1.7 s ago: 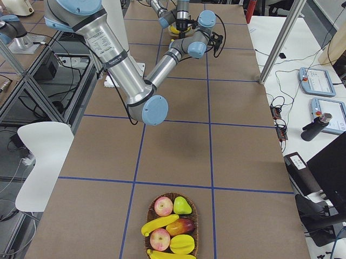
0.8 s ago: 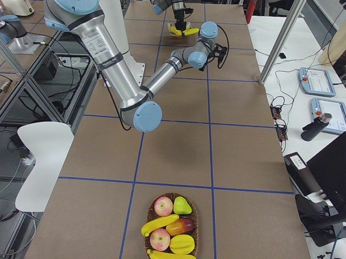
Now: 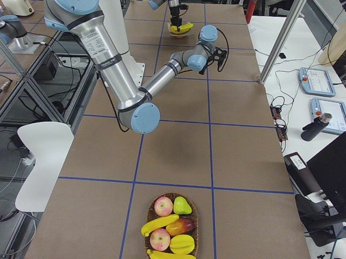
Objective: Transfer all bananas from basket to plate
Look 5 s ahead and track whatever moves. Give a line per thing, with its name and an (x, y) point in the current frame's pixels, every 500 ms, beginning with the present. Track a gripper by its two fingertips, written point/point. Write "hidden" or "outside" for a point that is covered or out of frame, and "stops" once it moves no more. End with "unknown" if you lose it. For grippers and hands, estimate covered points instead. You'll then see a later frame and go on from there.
robot's left gripper: (176, 31)/(178, 32) (177, 32)/(179, 32) (178, 30)/(180, 31) (182, 21)/(186, 22) (191, 13)/(194, 15) (199, 9)/(200, 13) (200, 10)/(201, 15) (200, 12)/(201, 16) stops
robot's right gripper: (208, 61)/(203, 73) (208, 62)/(203, 74) (208, 62)/(203, 74) (210, 63)/(204, 76) (214, 83)/(210, 96) (213, 116)/(213, 130) (204, 146)/(207, 163) (188, 177)/(193, 196) (169, 200)/(174, 222) (153, 209)/(155, 229) (149, 212)/(152, 229)

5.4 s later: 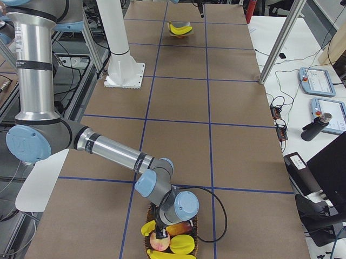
robot's right gripper: (151, 213)/(154, 230) (149, 217)/(152, 234) (147, 219)/(150, 235) (146, 219)/(149, 235) (145, 219)/(148, 235) (146, 221)/(148, 236) (145, 222)/(147, 237) (146, 221)/(148, 235) (147, 219)/(149, 233) stops

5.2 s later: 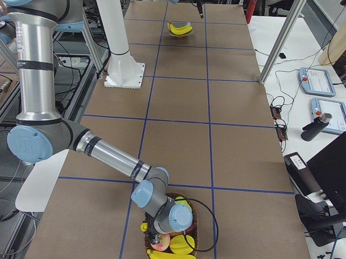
yellow banana: (158, 220) (162, 218) (165, 216) (173, 217) (183, 215) (201, 174) (220, 133) (222, 99) (211, 78) (205, 67) (198, 57)
robot's left gripper: (201, 14)/(202, 18) (201, 14)/(202, 18) (201, 15)/(202, 18) (201, 15)/(202, 19) (201, 15)/(202, 19) (201, 16)/(202, 20) (202, 16)/(203, 20) (205, 18)/(206, 21) (207, 23)/(210, 25) (206, 30)/(209, 31) (204, 36)/(207, 35)
robot's right gripper: (145, 222)/(146, 231) (148, 221)/(149, 229) (152, 217)/(153, 226) (155, 220)/(157, 229) (169, 216)/(172, 225) (203, 185)/(207, 193) (217, 134)/(219, 140) (209, 96)/(210, 101) (198, 75)/(199, 80) (191, 60)/(192, 65) (187, 56)/(187, 60)

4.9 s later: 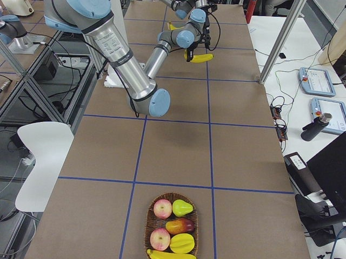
yellow banana: (199, 58) (193, 54) (190, 52) (189, 51) (189, 50) (189, 50) (189, 50) (189, 50) (190, 51) hidden hidden
robot's left gripper: (205, 35)/(208, 34) (201, 42)/(203, 40) (197, 45)/(199, 43) (193, 48)/(194, 47) (191, 51)/(191, 50) (189, 53)/(190, 52) (188, 55)/(189, 55) (188, 55)/(189, 55) (189, 56)/(189, 56) (190, 51)/(191, 51) (190, 35)/(191, 35)
robot's right gripper: (187, 56)/(188, 61) (182, 53)/(182, 57) (179, 50)/(179, 55) (179, 50)/(179, 54) (179, 49)/(179, 54) (178, 49)/(179, 53) (179, 49)/(179, 53) (179, 46)/(180, 54) (183, 40)/(183, 52) (193, 44)/(192, 57) (199, 53)/(198, 65)

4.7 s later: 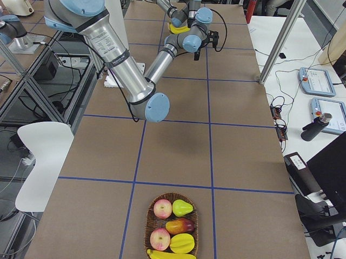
robot's left gripper: (190, 47)/(191, 47) (190, 32)/(191, 31) (186, 29)/(187, 28) (183, 25)/(184, 25) (180, 24)/(180, 24) (180, 24)/(180, 24) (181, 21)/(181, 22) (185, 20)/(185, 21) (197, 20)/(198, 21) (206, 21)/(207, 23) (208, 29)/(209, 32)
robot's right gripper: (196, 47)/(195, 59) (200, 55)/(199, 67) (200, 60)/(199, 72) (200, 61)/(199, 73) (199, 62)/(198, 74) (199, 63)/(199, 75) (200, 64)/(199, 76) (206, 75)/(206, 86) (215, 100)/(217, 113) (222, 135)/(225, 150) (218, 185)/(221, 207)

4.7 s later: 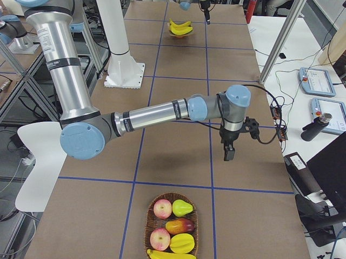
robot's left gripper: (208, 23)/(209, 26) (208, 30)/(209, 34) (208, 33)/(209, 36) (207, 34)/(208, 37) (206, 35)/(207, 39) stops
robot's right gripper: (223, 151)/(227, 168) (214, 198)/(217, 221) (202, 231)/(202, 255) (197, 237)/outside (193, 243)/outside (195, 243)/outside (195, 246)/outside (193, 249)/outside (190, 251)/outside (189, 252)/outside (188, 253)/outside

